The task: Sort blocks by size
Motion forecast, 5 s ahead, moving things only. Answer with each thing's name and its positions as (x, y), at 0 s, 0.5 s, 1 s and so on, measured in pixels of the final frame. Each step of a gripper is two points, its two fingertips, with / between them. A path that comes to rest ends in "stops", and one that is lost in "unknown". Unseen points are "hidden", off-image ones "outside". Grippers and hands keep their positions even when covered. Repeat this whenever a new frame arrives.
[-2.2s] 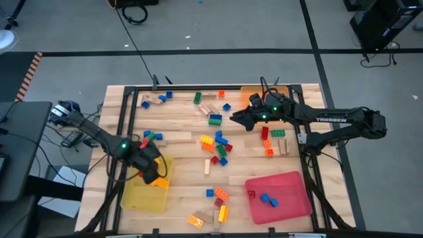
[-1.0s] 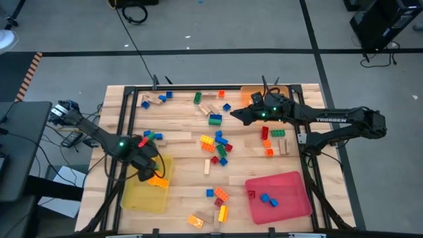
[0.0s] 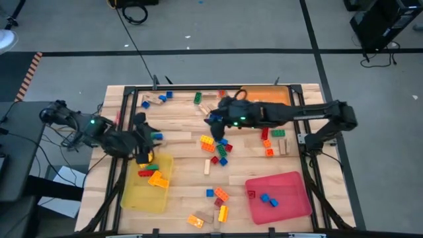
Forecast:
robot's right gripper: (205, 120)/(211, 112) (216, 151)/(217, 141) (217, 166)/(217, 155) (215, 164)/(215, 154) (214, 166)/(214, 156) (213, 165)/(214, 162) (219, 164)/(220, 161) (257, 177)/(259, 173) (281, 199)/(284, 196) (281, 199)/(286, 195) (280, 202)/(285, 198)

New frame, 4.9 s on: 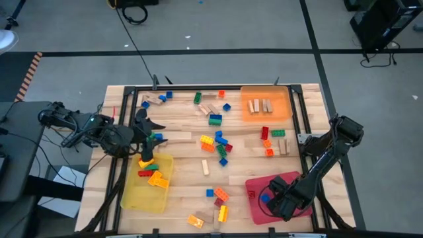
robot's left gripper: (166, 128)/(168, 140) (166, 128)/(168, 140) (166, 128)/(168, 140) (166, 128)/(168, 140) (166, 128)/(168, 140) (166, 128)/(168, 140) (166, 128)/(168, 140) (171, 131)/(174, 143) (182, 135)/(184, 147) stops
robot's right gripper: (279, 202)/(284, 198) (280, 203)/(288, 196) (283, 200)/(286, 198) (279, 202)/(289, 194) (282, 202)/(285, 200) (275, 205)/(286, 197) (279, 201)/(282, 200) (277, 197)/(281, 192) (276, 198)/(281, 191) (274, 196)/(278, 189) (273, 198)/(277, 191)

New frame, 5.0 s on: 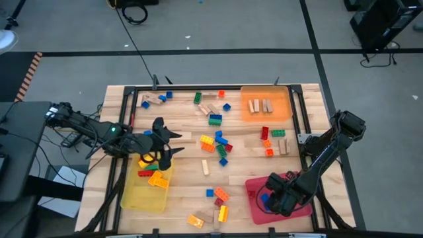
robot's left gripper: (182, 136)/(184, 148) (182, 136)/(184, 148) (182, 136)/(184, 148) (185, 135)/(187, 148) (179, 129)/(181, 142) (162, 115)/(166, 127) (157, 111)/(161, 122) (167, 120)/(171, 129) (166, 109)/(172, 115) (160, 96)/(165, 102) (157, 102)/(159, 108)
robot's right gripper: (273, 198)/(277, 191) (272, 199)/(276, 193) (274, 201)/(279, 195) (264, 185)/(269, 179) (250, 162)/(256, 159) (245, 146)/(251, 144) (244, 143)/(251, 140) (244, 140)/(250, 137) (244, 133)/(250, 129) (240, 130)/(246, 125) (236, 129)/(241, 125)

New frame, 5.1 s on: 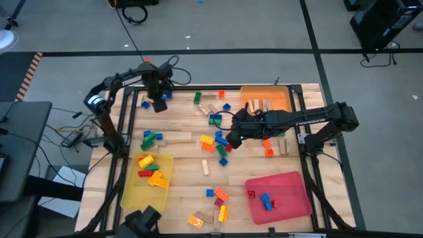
wooden block: (155, 100) hidden hidden (155, 100) (155, 100) hidden hidden (185, 89) (204, 91) (221, 98) (232, 103)
robot's left gripper: (155, 102)/(158, 108) (154, 104)/(157, 109) (157, 103)/(161, 108) (165, 102)/(166, 107) (167, 101)/(168, 107) (165, 104)/(166, 109) (171, 105)/(173, 108) (183, 89)/(185, 92) (206, 92)/(207, 95) (223, 97)/(225, 100) (236, 101)/(236, 104)
robot's right gripper: (235, 129)/(240, 124) (235, 126)/(240, 121) (235, 123)/(241, 119) (235, 121)/(241, 117) (235, 121)/(241, 117) (235, 121)/(241, 117) (237, 121)/(242, 116) (244, 122)/(248, 118) (239, 117)/(240, 115) (238, 112)/(240, 108) (236, 114)/(240, 105)

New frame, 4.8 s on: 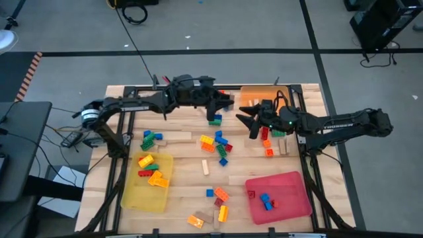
wooden block: (231, 102) (234, 104) (237, 105) hidden hidden hidden hidden hidden (262, 109) hidden hidden
robot's left gripper: (233, 98)/(234, 102) (239, 103)/(239, 106) (239, 102)/(239, 106) (237, 95)/(238, 100) (223, 82)/(221, 86) (194, 70)/(197, 74) (171, 78)/(175, 83) (164, 93)/(168, 97) (164, 95)/(167, 99) (162, 90)/(166, 94) (145, 88)/(152, 91)
robot's right gripper: (236, 115)/(239, 108) (235, 114)/(239, 106) (236, 112)/(237, 108) (236, 110)/(238, 106) (242, 97)/(244, 94) (265, 99)/(270, 99) (264, 108)/(268, 108) (258, 109)/(266, 109) (257, 107)/(264, 106) (254, 103)/(259, 103) (253, 105)/(259, 103)

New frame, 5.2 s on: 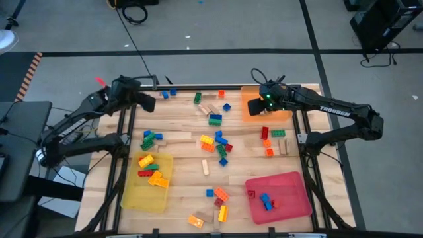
robot's left gripper: (144, 94)/(151, 97) (161, 116)/(166, 120) (159, 130)/(160, 137) (159, 133)/(160, 139) (159, 135)/(159, 141) (161, 134)/(161, 139) (167, 130)/(168, 135) (170, 131)/(171, 136) (174, 130)/(175, 136) (177, 129)/(179, 135) (180, 128)/(180, 138)
robot's right gripper: (253, 105)/(259, 103) (255, 110)/(260, 107) (254, 110)/(260, 107) (253, 112)/(258, 109) (253, 111)/(257, 108) (252, 112)/(257, 109) (252, 112)/(257, 108) (252, 113)/(256, 110) stops

